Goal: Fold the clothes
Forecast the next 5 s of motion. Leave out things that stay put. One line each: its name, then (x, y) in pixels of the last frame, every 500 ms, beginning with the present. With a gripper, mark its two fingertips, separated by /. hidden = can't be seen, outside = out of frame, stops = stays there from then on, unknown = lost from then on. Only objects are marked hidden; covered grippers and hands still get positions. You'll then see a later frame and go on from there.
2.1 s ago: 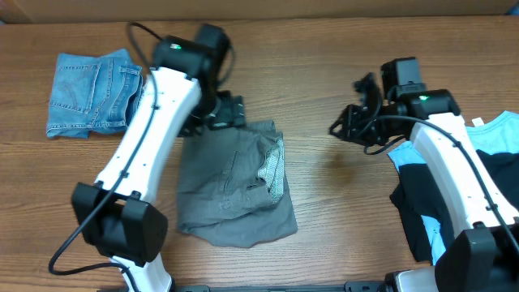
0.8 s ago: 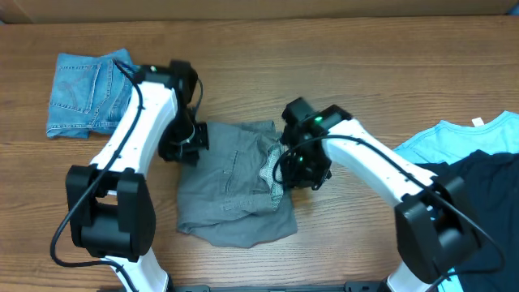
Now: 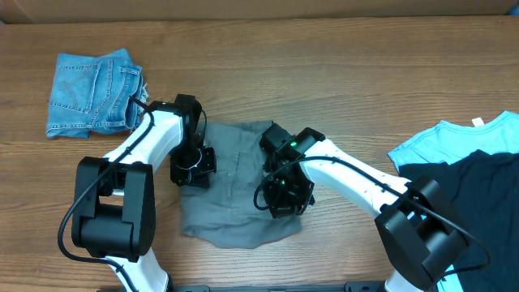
grey shorts: (238, 186) (242, 189) (242, 189) (242, 189) (242, 189) (242, 189) (242, 189) (242, 189) (242, 189) (241, 194) (238, 200)
robot's left gripper: (207, 186)/(208, 186) (206, 186)/(208, 186) (206, 186)/(208, 185) (206, 185)/(208, 185) (207, 185)/(207, 185) (194, 164)/(207, 162) (202, 174)/(218, 174) (204, 177)/(220, 177) (199, 189)/(216, 188) (211, 221)/(213, 220) (210, 222)/(220, 219)
robot's right gripper: (278, 218)/(279, 218) (283, 200)/(302, 197) (259, 164)/(264, 163) (307, 168)/(307, 168) (277, 147)/(277, 147) (273, 143)/(274, 143) (300, 141)/(300, 141) (292, 155)/(292, 155) (281, 228)/(282, 228) (290, 223)/(291, 223) (286, 197)/(288, 197)

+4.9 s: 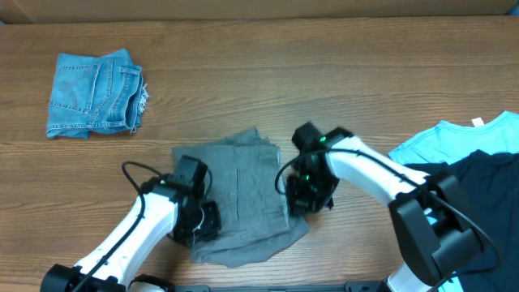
grey shorts: (238, 200) (238, 200) (238, 200) (239, 200) (240, 198) (241, 197) (250, 191) (262, 183) (273, 175) (281, 171) (289, 166)
robot's left gripper: (210, 234)/(216, 232) (174, 173)/(202, 164) (166, 174)/(194, 167) (163, 176)/(197, 168) (163, 177)/(197, 169) (163, 177)/(197, 169) (163, 177)/(197, 169) (164, 173)/(198, 165) (166, 172)/(200, 164) (185, 159)/(218, 154) (211, 159)/(239, 156)
robot's right gripper: (292, 214)/(293, 214) (268, 158)/(270, 159) (270, 166)/(272, 166) (287, 176)/(297, 177) (275, 225)/(303, 222) (291, 223)/(292, 223) (332, 154)/(344, 158) (312, 171)/(337, 179) (331, 165)/(334, 166) (327, 140)/(345, 144) (310, 175)/(318, 177)

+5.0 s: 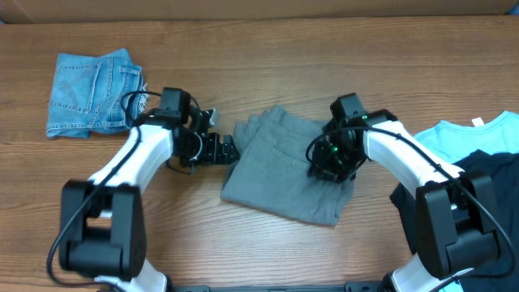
grey shorts: (289, 166) (291, 166) (294, 168) (270, 157) (201, 81) (157, 59) (113, 37) (95, 21) (95, 23) (84, 10) (88, 23)
robot's left gripper: (211, 159)/(239, 156) (246, 164)/(268, 158) (263, 164)/(264, 164) (243, 143)/(244, 142) (185, 52)/(185, 52) (96, 2)/(97, 2) (75, 4)/(75, 3) outside outside outside outside
robot's right gripper: (310, 175)/(318, 177) (310, 177)/(318, 180) (314, 182)/(317, 184) (328, 142)/(332, 143) (329, 138)/(334, 139) (330, 142)/(334, 144) (331, 148)/(335, 150) (332, 151)/(336, 153) (332, 154)/(336, 156) (332, 153)/(336, 155) (324, 158)/(327, 159)

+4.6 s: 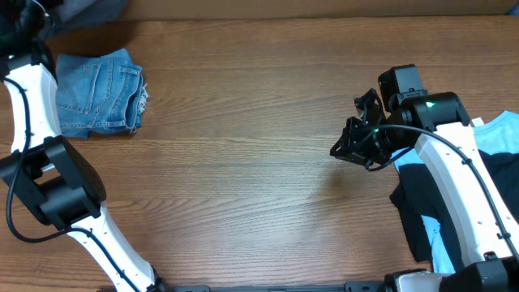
grey shorts: (81, 6) (90, 27) (99, 48) (99, 71) (98, 93) (98, 93) (105, 84) (116, 78) stops
folded blue denim shorts: (94, 94) (96, 98) (97, 101) (96, 103) (96, 105) (96, 105) (101, 97) (115, 88) stops
robot's left gripper: outside (95, 9)/(95, 8) (81, 37)/(81, 36) (65, 76)/(68, 74) (36, 117)/(73, 92) (71, 95)/(71, 95) (107, 106)/(110, 103) (118, 97)/(126, 86) (41, 76)/(81, 60) (59, 108)/(124, 103) (91, 50)/(91, 50)
robot's right gripper: (332, 154)/(336, 155) (318, 159)/(322, 160) (313, 159)/(317, 160) (314, 159)/(318, 160) (314, 159)/(318, 159) (314, 160)/(318, 161) (315, 161)/(318, 161) (315, 160)/(318, 161) (315, 127)/(322, 128) (359, 112)/(385, 107) (350, 124)/(373, 123)

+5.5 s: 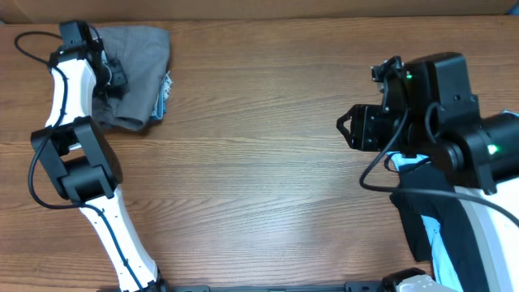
grey shorts: (124, 76) (113, 77) (95, 80) (91, 81) stops
folded blue denim shorts: (119, 85) (112, 86) (95, 90) stops
robot's left gripper: (115, 84)/(117, 84) (104, 86)/(104, 86) (80, 91)/(93, 84) (45, 46)/(69, 39) (112, 93)/(178, 109) (112, 119)/(180, 133) (115, 117)/(182, 130) stops
robot's right gripper: (339, 125)/(358, 125) (339, 125)/(356, 125) (339, 125)/(356, 125) (333, 108)/(357, 109) (362, 93)/(412, 88) (375, 126)/(427, 122) (373, 145)/(424, 142) (419, 86)/(483, 80) (424, 130)/(486, 120) (401, 169)/(455, 156) (368, 163)/(413, 153)

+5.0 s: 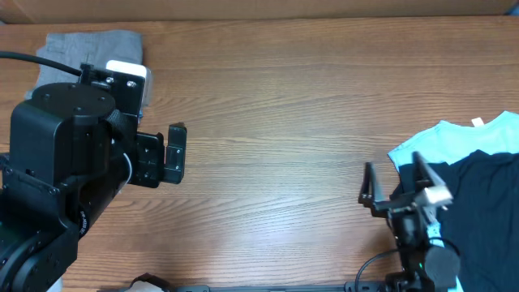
robot's left gripper: (115, 117)/(182, 129) (115, 117)/(182, 129) (115, 117)/(182, 129) (115, 110)/(183, 122) (92, 79)/(156, 80) (121, 137)/(179, 149) (140, 156)/(192, 169) (161, 168)/(203, 180) stops
robot's right gripper: (368, 163)/(413, 153) (353, 172)/(392, 162) stops

